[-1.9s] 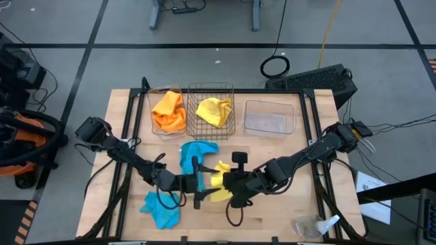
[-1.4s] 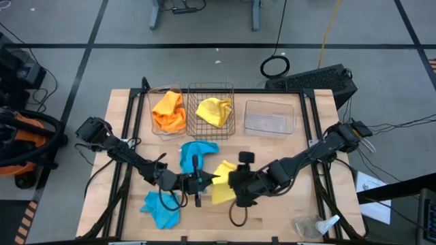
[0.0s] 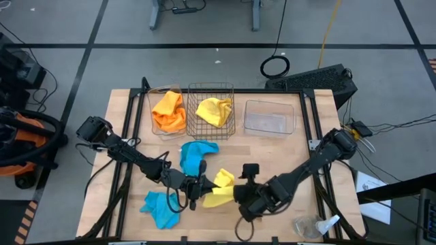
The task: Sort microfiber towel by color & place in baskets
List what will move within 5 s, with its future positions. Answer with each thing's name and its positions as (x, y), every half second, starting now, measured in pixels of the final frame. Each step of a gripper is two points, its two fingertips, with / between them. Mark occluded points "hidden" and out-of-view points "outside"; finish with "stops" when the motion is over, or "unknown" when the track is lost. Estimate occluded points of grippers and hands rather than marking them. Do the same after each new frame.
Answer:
yellow microfiber towel: (220, 189) (219, 188) (231, 156) (230, 158) (229, 160) (227, 169) (225, 184) (225, 186) (225, 178) (228, 169) (228, 166)
robot's left gripper: (220, 189)/(220, 189) (220, 189)/(220, 190) (226, 160)/(226, 160) (222, 180)/(222, 181) (227, 153)/(227, 154) (221, 179)/(221, 179) (215, 194)/(215, 194) (213, 198)/(213, 199) (214, 187)/(214, 187) (217, 176)/(217, 180) (218, 172)/(218, 175)
robot's right gripper: (239, 193)/(239, 177) (236, 190)/(236, 188) (250, 158)/(250, 158) (247, 187)/(247, 187) (248, 159)/(248, 159) (244, 182)/(244, 182) (241, 199)/(241, 199) (240, 205)/(240, 205) (240, 195)/(240, 193) (244, 184)/(244, 180) (241, 185)/(243, 173)

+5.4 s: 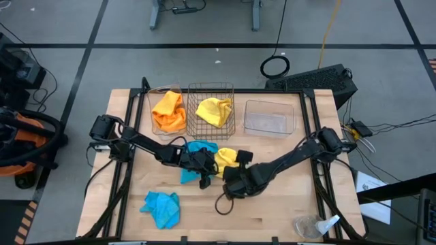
yellow microfiber towel: (228, 164) (229, 166) (228, 167) (231, 167) (230, 155) (223, 125) (218, 88) (213, 92) (211, 95) (212, 113) (212, 116)
robot's left gripper: (218, 172)/(218, 172) (218, 172)/(218, 172) (218, 169)/(218, 171) (217, 167)/(217, 173) (211, 169)/(212, 176) (208, 173)/(208, 180) (204, 178)/(204, 185) stops
robot's right gripper: (232, 177)/(235, 161) (225, 172)/(228, 158) (229, 168)/(229, 166) (236, 172)/(236, 172) (237, 160)/(237, 160) (226, 115)/(226, 115) (223, 80)/(223, 80) (217, 83)/(217, 83) (219, 91)/(219, 91) (221, 116)/(221, 116) (217, 121)/(218, 119)

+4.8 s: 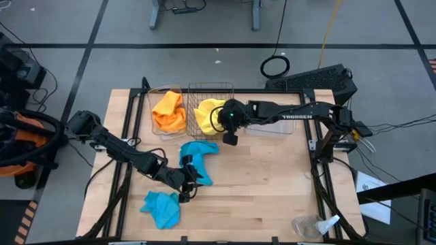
blue microfiber towel: (196, 162) (196, 162) (196, 162) (196, 162) (196, 162) (196, 162) (196, 162) (196, 162) (197, 161) (204, 170) (208, 167)
robot's left gripper: (203, 178)/(203, 185) (204, 178)/(203, 185) (204, 178)/(203, 186) (204, 178)/(203, 185) (203, 179)/(203, 186) (196, 166)/(198, 173) (190, 161)/(194, 172) (185, 159)/(190, 171) (189, 166)/(189, 166) (197, 172)/(197, 173) (205, 175)/(205, 176)
robot's right gripper: (221, 125)/(221, 125) (216, 118)/(218, 112) (217, 111)/(219, 102) (213, 120)/(214, 119) (215, 117)/(215, 116) (221, 160)/(221, 158) (218, 175)/(218, 174) (215, 172)/(215, 170) (207, 173)/(207, 172) (204, 175)/(205, 166) (205, 177)/(209, 160)

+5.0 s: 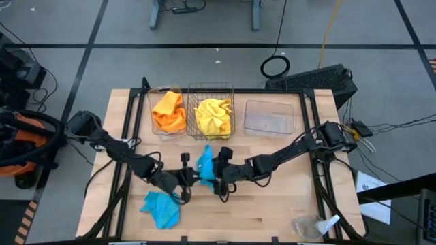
blue microfiber towel: (208, 167) (208, 166) (214, 161) (230, 142) (250, 116) (258, 112) (267, 117) (270, 122) stops
robot's left gripper: (205, 175)/(205, 176) (207, 178)/(207, 179) (197, 176)/(197, 182) (182, 180)/(183, 191) (178, 186)/(179, 197) (178, 186)/(178, 197) (178, 186)/(179, 197) (179, 185)/(179, 196) (179, 186)/(179, 197) (176, 190)/(176, 201) (174, 189)/(174, 200)
robot's right gripper: (205, 177)/(209, 160) (205, 173)/(206, 165) (211, 167)/(211, 165) (232, 147)/(232, 146) (250, 115)/(250, 114) (255, 115)/(256, 115) (268, 120)/(268, 120) (268, 125)/(272, 121) (268, 128)/(274, 120) (270, 123)/(277, 115) (267, 126)/(274, 118)

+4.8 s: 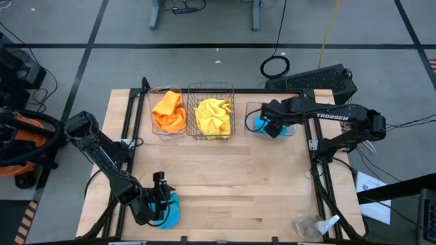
blue microfiber towel: (161, 209) (162, 209) (166, 208) (176, 200) (188, 186) (194, 181) (199, 179) (209, 169) (250, 125) (261, 118) (262, 117)
robot's left gripper: (175, 190)/(175, 202) (168, 194)/(169, 205) (163, 200)/(164, 212) (174, 195)/(174, 197) (187, 180)/(187, 182) (200, 178)/(200, 180) (202, 179)/(202, 182) (198, 179)/(198, 189) (193, 179)/(193, 190) (192, 179)/(193, 189) (193, 176)/(195, 186)
robot's right gripper: (277, 122)/(284, 114) (253, 139)/(260, 130) (238, 169)/(242, 158) (224, 179)/(225, 168) (203, 192)/(203, 179) (196, 187)/(199, 169) (199, 181)/(199, 176) (207, 174)/(207, 172) (247, 128)/(248, 126) (264, 117)/(265, 116) (261, 117)/(264, 114)

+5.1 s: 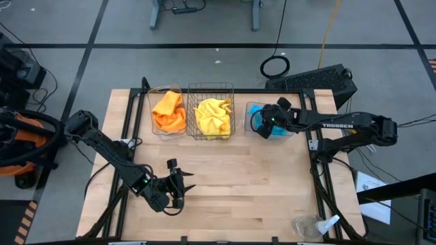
robot's left gripper: (194, 175)/(195, 185) (195, 173)/(196, 183) (195, 172)/(197, 182) (197, 175)/(199, 185) (199, 175)/(201, 185) (202, 176)/(203, 186) (206, 174)/(207, 184) (199, 155)/(199, 156) (188, 155)/(188, 155) (184, 149)/(184, 150) (183, 154)/(183, 154)
robot's right gripper: (261, 117)/(264, 112) (262, 118)/(269, 110) (264, 120)/(273, 110) (265, 114)/(265, 113) (270, 117)/(270, 117) (276, 114)/(276, 114) (275, 112)/(275, 112) (261, 137)/(261, 137) (263, 151)/(263, 151) stops

